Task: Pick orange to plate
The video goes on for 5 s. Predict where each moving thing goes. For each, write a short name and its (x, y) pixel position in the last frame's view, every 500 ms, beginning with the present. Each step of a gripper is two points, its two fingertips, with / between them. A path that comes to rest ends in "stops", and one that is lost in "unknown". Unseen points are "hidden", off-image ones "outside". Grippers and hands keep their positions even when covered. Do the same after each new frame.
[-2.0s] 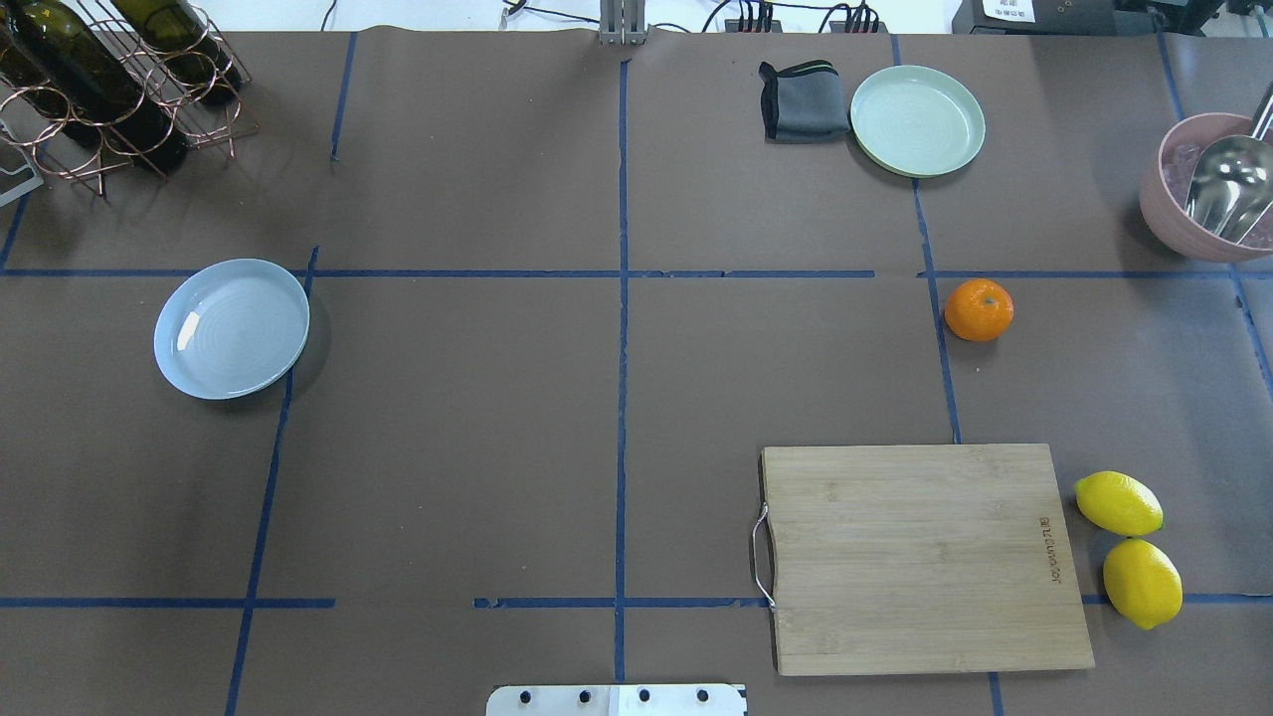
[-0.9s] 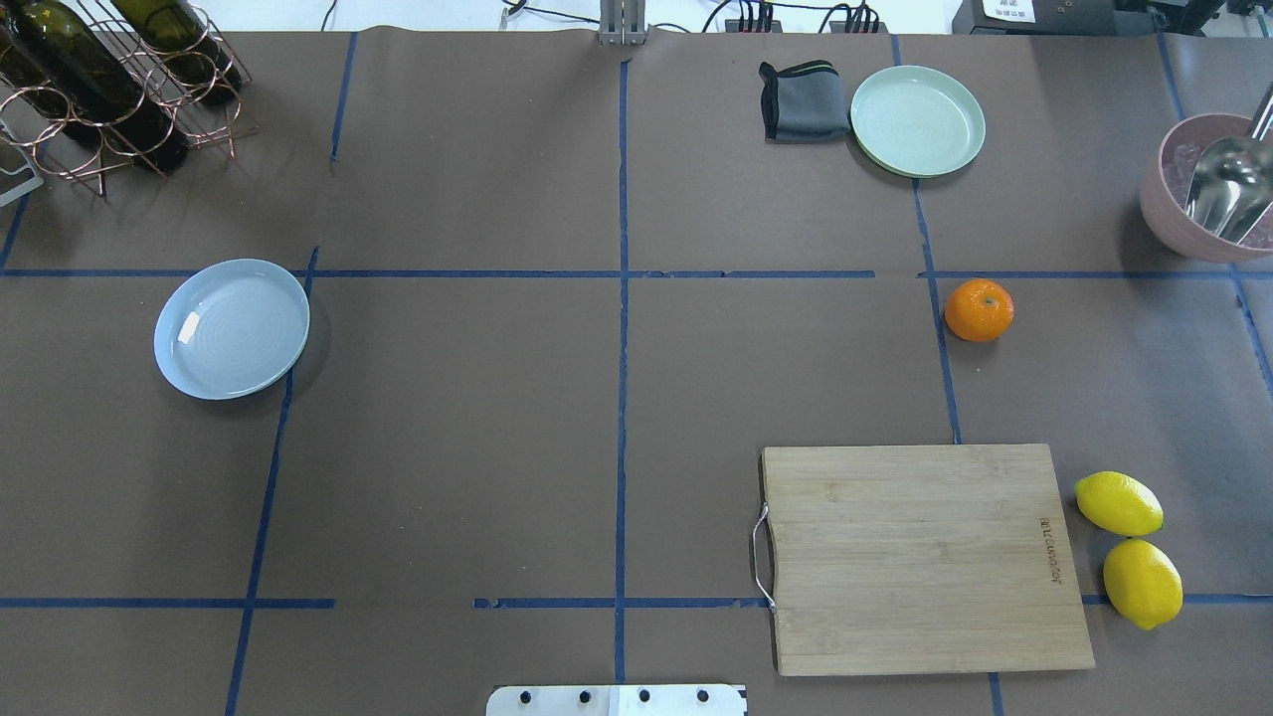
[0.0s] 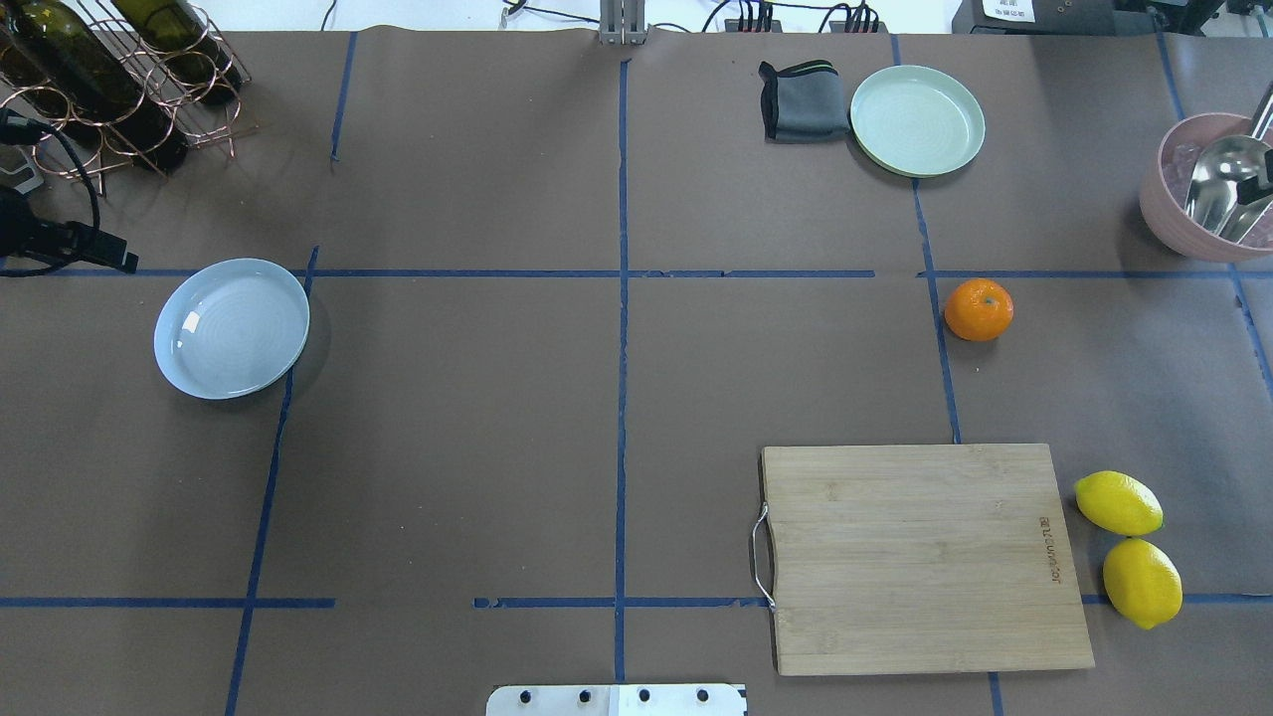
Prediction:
light blue plate: (231, 328) (231, 328) (231, 328) (231, 328) (231, 328) (222, 313) (255, 292) (394, 291) (533, 291) (615, 307) (631, 329)
robot's left gripper: (63, 259)/(132, 267) (110, 292)/(172, 295) (138, 313)/(181, 315) (149, 322)/(185, 325) (160, 323)/(179, 325) (163, 321)/(165, 321) (145, 247)/(147, 247) (296, 207)/(298, 206) (479, 286)/(481, 285) (548, 331)/(550, 330) (535, 344)/(560, 333)
robot's right gripper: (1236, 198)/outside (1160, 204)/(1230, 221) (1151, 202)/(1221, 219) (1150, 201)/(1220, 218) (1150, 200)/(1219, 217) (1150, 200)/(1220, 216) (1150, 200)/(1219, 217) (1125, 201)/(1196, 216) (1054, 193)/(1126, 209) (1025, 202)/(1097, 217) (1020, 206)/(1092, 220)

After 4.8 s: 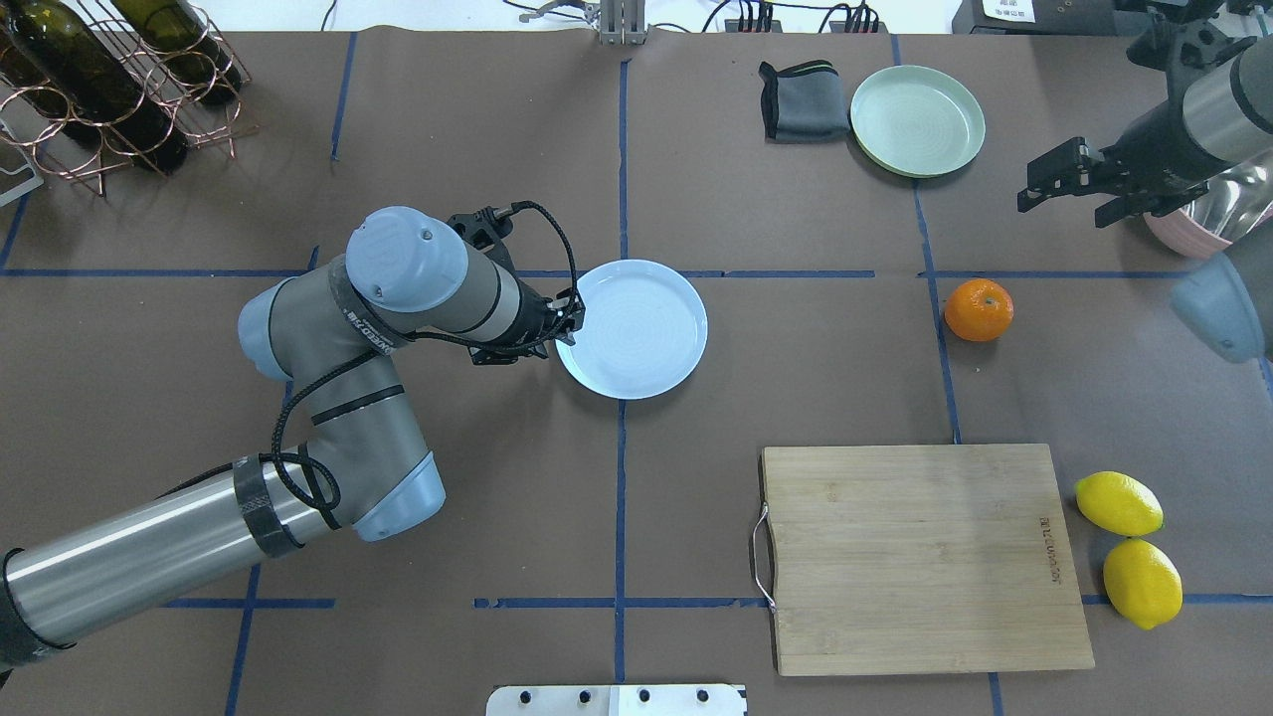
orange: (979, 310) (979, 310) (979, 310) (979, 310) (979, 310) (979, 310) (979, 310) (972, 305) (933, 283) (810, 290) (689, 316)
robot's left gripper: (545, 347)/(565, 338) (502, 316)/(549, 299) (416, 249)/(485, 229) (373, 216)/(444, 197) (370, 214)/(440, 195) (369, 214)/(440, 195) (369, 213)/(439, 194) (358, 203)/(429, 183) (276, 163)/(349, 154) (133, 119)/(211, 130) (67, 151)/(145, 172)
robot's right gripper: (1021, 206)/(1093, 220) (1012, 216)/(1085, 228) (971, 270)/(1043, 274) (952, 301)/(1023, 300) (941, 302)/(1011, 300) (942, 308)/(1012, 306) (944, 312)/(1014, 310) (944, 309)/(999, 308) (897, 279)/(954, 283) (742, 288)/(799, 297) (662, 312)/(719, 318)

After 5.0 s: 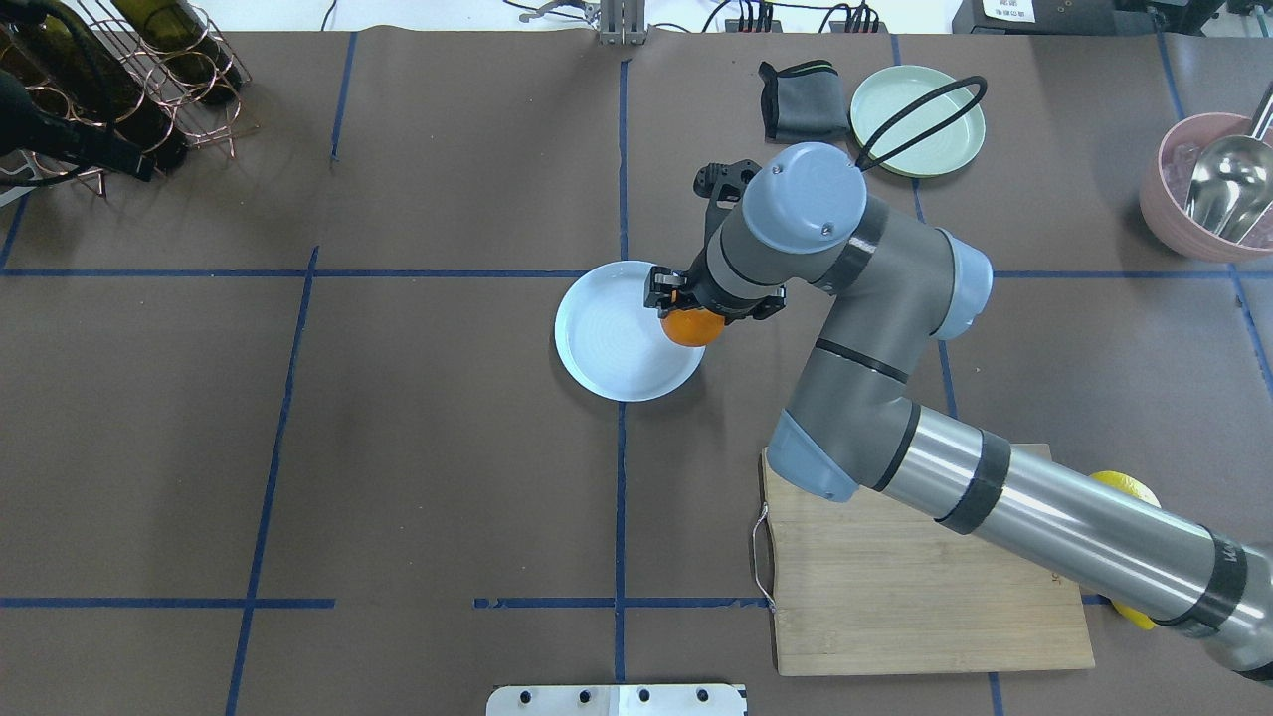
orange: (692, 316) (657, 315) (633, 312) (631, 317) stops
robot's left gripper: (69, 149)/(148, 169) (56, 162)/(134, 183) (55, 163)/(134, 184) (50, 162)/(129, 183) outside/(47, 203) outside outside outside outside outside outside
robot's right gripper: (667, 311)/(723, 317) (622, 310)/(678, 317) (602, 307)/(665, 314) (618, 269)/(692, 281) (803, 218)/(886, 218) (1043, 195)/(1124, 179) (1262, 235)/outside outside outside outside outside

